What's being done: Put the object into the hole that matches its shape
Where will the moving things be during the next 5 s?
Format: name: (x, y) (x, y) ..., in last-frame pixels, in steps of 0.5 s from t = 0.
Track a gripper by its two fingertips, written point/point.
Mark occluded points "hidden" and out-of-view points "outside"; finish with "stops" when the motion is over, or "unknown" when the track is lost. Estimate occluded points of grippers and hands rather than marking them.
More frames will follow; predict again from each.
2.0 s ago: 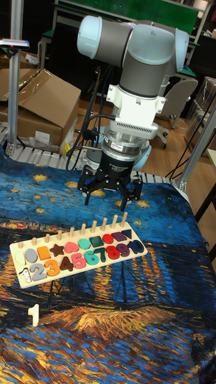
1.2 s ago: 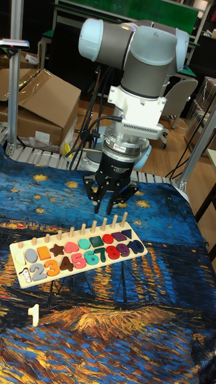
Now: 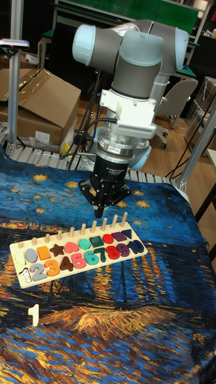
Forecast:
black two-finger gripper: (97, 217)/(100, 218) (93, 216)/(96, 217) (91, 215)/(95, 216) (90, 213)/(93, 214) (89, 213)/(92, 213) (74, 232)/(78, 232) (56, 254)/(62, 254) (44, 268)/(54, 266) (39, 276)/(53, 273) (39, 280)/(56, 277) (39, 291)/(57, 287)

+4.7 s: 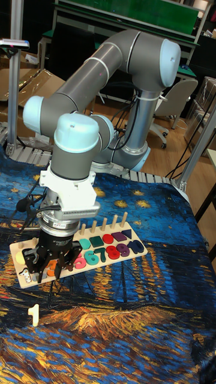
cream wooden number 1: (34, 314) (34, 314) (34, 314) (34, 314) (34, 314) (35, 314) (35, 314) (36, 314) (35, 308) (33, 299) (31, 287)
black two-finger gripper: (39, 282)/(57, 279) (39, 297)/(57, 293) (38, 311)/(57, 308) (37, 315)/(55, 312) (34, 317)/(52, 314) (32, 321)/(46, 319) (31, 323)/(43, 321) (32, 322)/(41, 322) (31, 315)/(39, 315) (29, 306)/(38, 307) (27, 295)/(36, 295)

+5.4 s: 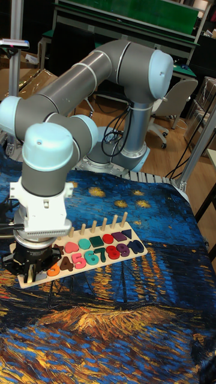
black two-finger gripper: (25, 282)/(34, 281) (25, 280)/(34, 279) (25, 280)/(33, 278) (25, 280)/(33, 279) (25, 282)/(34, 280) (24, 283)/(34, 280) (26, 282)/(33, 280) (27, 280)/(31, 280) (32, 281)/(35, 281) (39, 283)/(42, 284) (46, 286)/(50, 286)

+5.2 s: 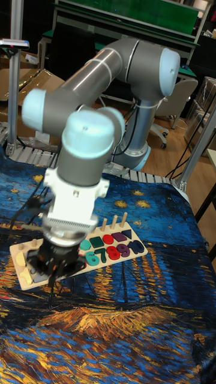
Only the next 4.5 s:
black two-finger gripper: (49, 286)/(53, 287) (46, 294)/(49, 294) (43, 301)/(46, 302) (39, 307)/(43, 308) (37, 309)/(40, 310) (40, 305)/(44, 306) (43, 300)/(47, 301) (47, 294)/(50, 295) (51, 288)/(55, 288) (55, 281)/(59, 282)

